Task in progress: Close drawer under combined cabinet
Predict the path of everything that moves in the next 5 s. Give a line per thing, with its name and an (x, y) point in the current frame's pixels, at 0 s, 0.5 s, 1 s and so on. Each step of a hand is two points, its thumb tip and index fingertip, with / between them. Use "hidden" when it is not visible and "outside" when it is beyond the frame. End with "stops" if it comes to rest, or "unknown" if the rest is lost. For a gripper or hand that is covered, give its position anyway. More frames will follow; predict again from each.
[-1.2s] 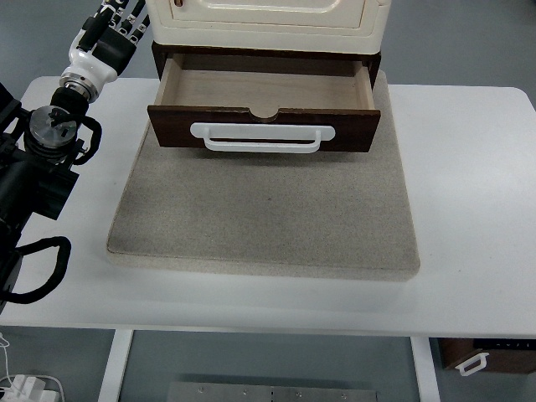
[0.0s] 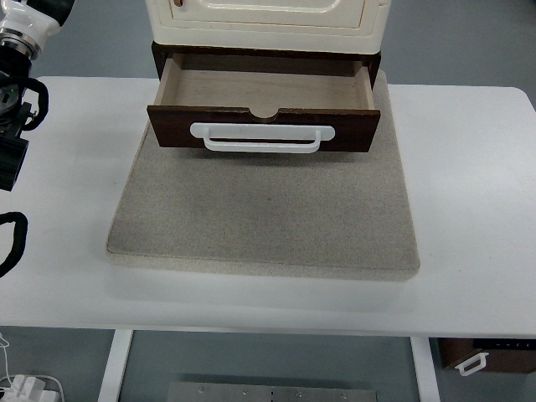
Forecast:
dark wooden drawer with white handle: (264, 105) (264, 105) (264, 105) (264, 105) (264, 105) (264, 105) (264, 105) (263, 101) (263, 94) (264, 86) (264, 80)
black and white robot hand: outside outside outside outside (334, 229)/(401, 141) (310, 234)/(372, 158) (269, 241)/(322, 188) (270, 229)/(317, 182) (275, 205)/(316, 156) (276, 178)/(310, 128) (273, 162)/(302, 114)

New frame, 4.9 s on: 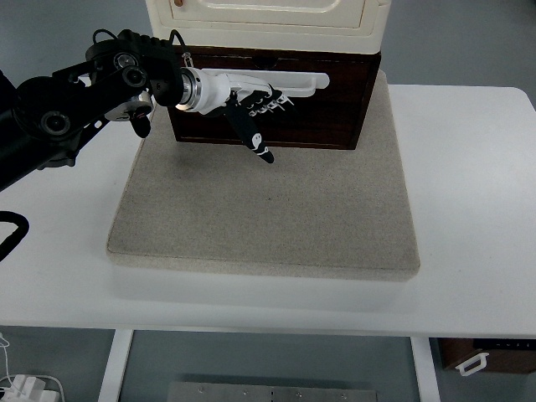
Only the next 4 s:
black and white robot hand: (271, 161)/(300, 114) (279, 166)/(310, 114) (332, 100)/(379, 23) outside outside outside outside (73, 2)/(83, 0) (89, 6)/(97, 1)

